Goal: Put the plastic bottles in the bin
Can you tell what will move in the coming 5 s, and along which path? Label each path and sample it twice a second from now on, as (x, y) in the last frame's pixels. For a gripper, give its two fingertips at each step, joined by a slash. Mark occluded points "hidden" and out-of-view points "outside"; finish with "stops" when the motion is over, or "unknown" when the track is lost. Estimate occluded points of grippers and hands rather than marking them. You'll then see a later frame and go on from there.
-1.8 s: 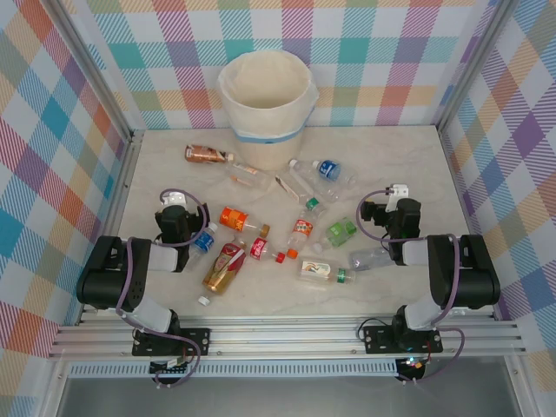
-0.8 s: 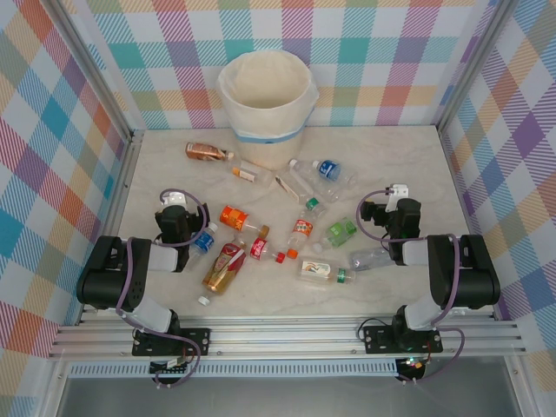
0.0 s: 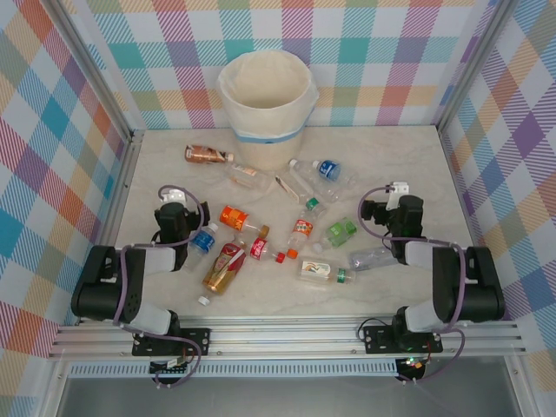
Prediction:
clear unlabelled bottle: (379, 257) (379, 257) (379, 257) (379, 257) (382, 257) (372, 232) (338, 164) (296, 92) hidden hidden hidden
white lined bin: (268, 109) (268, 109) (268, 109) (268, 109) (268, 109) (268, 109) (268, 109) (268, 109) (270, 111) (272, 114) (278, 116)
robot's left gripper: (170, 208)/(200, 204) (159, 190)/(186, 175) (181, 218)/(203, 200) (180, 229)/(203, 210) (180, 234)/(204, 216) (184, 234)/(207, 217) (187, 240)/(211, 222) (188, 243)/(211, 225) (187, 247)/(211, 229) (190, 251)/(214, 233) (195, 251)/(219, 235)
robot's right gripper: (367, 199)/(396, 199) (389, 183)/(415, 198) (389, 230)/(407, 258) (379, 241)/(389, 269) (379, 252)/(385, 270) (378, 233)/(386, 245) (323, 154)/(333, 158) (280, 76)/(289, 77) (276, 72)/(289, 73) (300, 79)/(316, 79) (298, 83)/(328, 81)

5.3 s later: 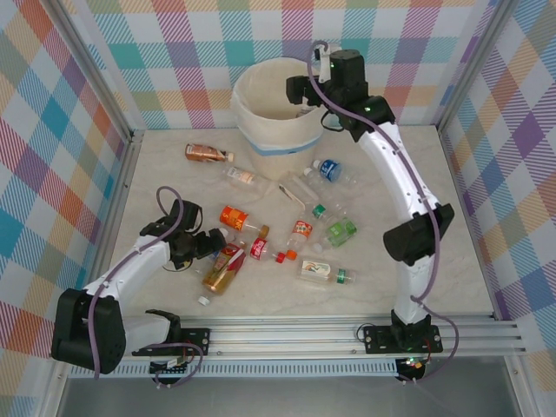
blue-label water bottle: (209, 249) (209, 251) (210, 249) (208, 219) (215, 143) (231, 95) (242, 82) (255, 88) hidden hidden hidden
red and gold tea bottle: (223, 270) (228, 271) (238, 276) (241, 278) (236, 275) stops
robot's left gripper: (191, 258)/(219, 245) (194, 259)/(222, 249) (203, 252)/(221, 245) (198, 226)/(215, 218) (214, 139)/(228, 136) (234, 79)/(250, 74) (238, 79)/(254, 72) (237, 80)/(257, 69) (233, 95)/(262, 83) (227, 113)/(258, 105) (216, 145)/(245, 135)
robot's right gripper: (293, 83)/(326, 79) (300, 139)/(330, 135) (314, 170)/(343, 170) (328, 173)/(358, 178) (336, 174)/(365, 180) (336, 174)/(364, 181) (336, 174)/(363, 182) (336, 180)/(364, 189) (342, 195)/(370, 204) (320, 231)/(345, 231) (306, 263)/(331, 254)

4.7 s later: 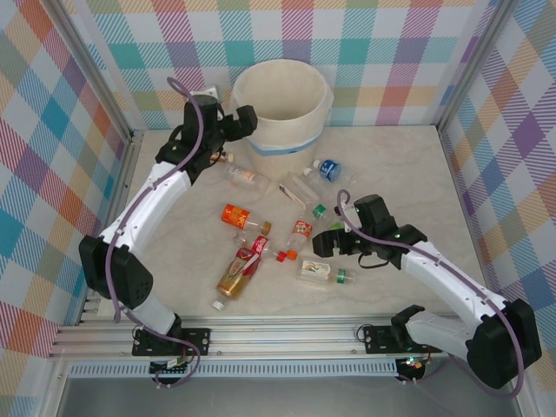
white-label bottle with green neck band: (326, 272) (326, 273) (327, 278) (323, 280) (320, 268) (279, 208) (238, 149) (263, 104) (282, 68) hidden hidden
robot's left gripper: (218, 122)/(249, 113) (213, 161)/(240, 150) (199, 204)/(226, 193) (194, 212)/(221, 199) (192, 224)/(218, 210) (190, 228)/(216, 214) (190, 233)/(216, 218) (194, 241)/(219, 226) (194, 250)/(220, 236) (207, 261)/(234, 252) (209, 264)/(237, 255)
robot's right gripper: (314, 245)/(338, 240) (305, 273)/(330, 263) (304, 277)/(330, 268) (307, 274)/(326, 267) (304, 259)/(320, 254) (267, 210)/(282, 207) (229, 135)/(246, 128) (255, 72)/(273, 67) (273, 64)/(290, 60) (279, 81)/(303, 75) (277, 87)/(307, 80)

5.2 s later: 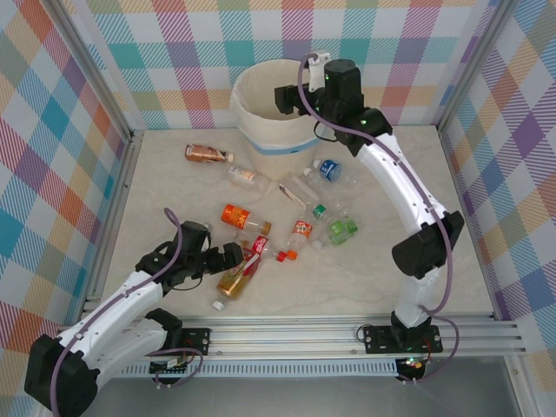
red and gold tea bottle: (236, 276) (236, 276) (238, 277) (240, 278) (246, 269) (254, 254) (250, 191) (246, 127) (247, 93) (255, 100) (263, 108)
red-label bottle with red cap: (261, 247) (261, 247) (261, 246) (261, 245) (261, 246) (260, 248) (257, 252) (255, 255) stops
robot's left gripper: (212, 264)/(239, 255) (217, 267)/(244, 260) (224, 275)/(253, 276) (233, 271)/(251, 274) (237, 269)/(254, 272) (247, 247)/(262, 251) (239, 187)/(254, 186) (226, 124)/(241, 121) (234, 74)/(251, 70) (242, 62)/(260, 57) (241, 79)/(272, 74)
robot's right gripper: (280, 90)/(312, 82) (296, 152)/(326, 143) (297, 181)/(322, 174) (294, 173)/(319, 168) (293, 171)/(317, 165) (296, 176)/(321, 173) (293, 183)/(317, 179) (257, 261)/(275, 239) (254, 268)/(271, 244) (254, 276)/(270, 251) (257, 276)/(273, 251)

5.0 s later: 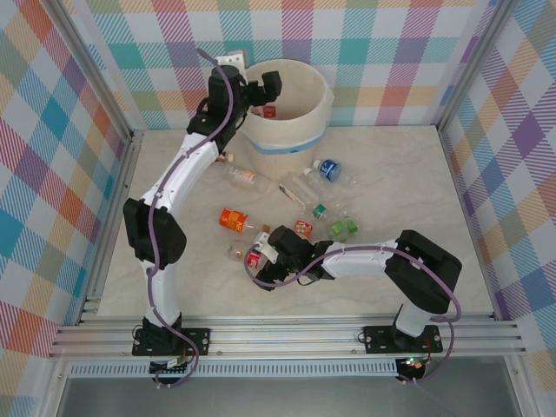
red-label bottle with red cap: (254, 259) (253, 260) (251, 259) (250, 256) (253, 247) (264, 224) (285, 159) (291, 128) (287, 121) (282, 113) hidden
robot's left gripper: (241, 79)/(272, 74) (233, 83)/(263, 78) (224, 102)/(253, 96) (211, 133)/(239, 124) (204, 138)/(232, 128) (185, 173)/(213, 159) (179, 206)/(207, 192) (175, 215)/(203, 199) (175, 219)/(202, 203) (176, 221)/(202, 205) (182, 227)/(207, 210)
robot's right gripper: (257, 276)/(273, 251) (257, 279)/(272, 253) (247, 274)/(259, 249) (248, 267)/(255, 251) (249, 254)/(258, 238) (261, 230)/(274, 216) (275, 171)/(292, 161) (284, 116)/(301, 109) (280, 85)/(298, 82) (287, 84)/(314, 85) (294, 102)/(326, 101)

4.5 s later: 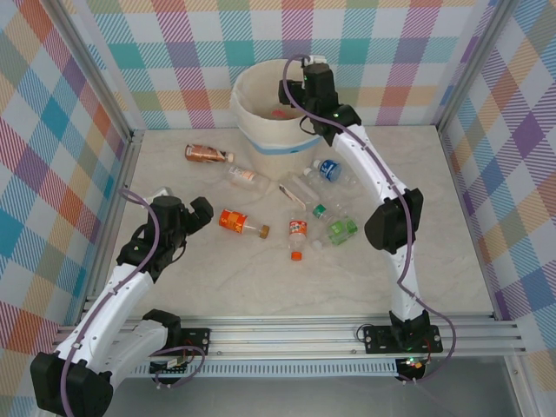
green-label bottle: (338, 232) (338, 232) (338, 232) (338, 232) (340, 235) (344, 218) (320, 151) (305, 138) (290, 126) (275, 113) hidden
robot's left gripper: (176, 221)/(202, 205) (182, 227)/(207, 210) (185, 223)/(210, 206) (188, 224)/(212, 206) (188, 224)/(212, 206) (193, 226)/(216, 208) (197, 227)/(217, 208) (198, 235)/(218, 214) (201, 235)/(219, 214) (204, 240)/(222, 218) (203, 241)/(218, 216)
robot's right gripper: (287, 84)/(314, 85) (295, 102)/(327, 101) (324, 174)/(356, 178) (334, 218)/(359, 236) (338, 224)/(354, 240) (339, 205)/(351, 215) (311, 142)/(324, 147) (285, 83)/(297, 85) (280, 68)/(301, 71) (274, 84)/(303, 84) (293, 128)/(322, 123)

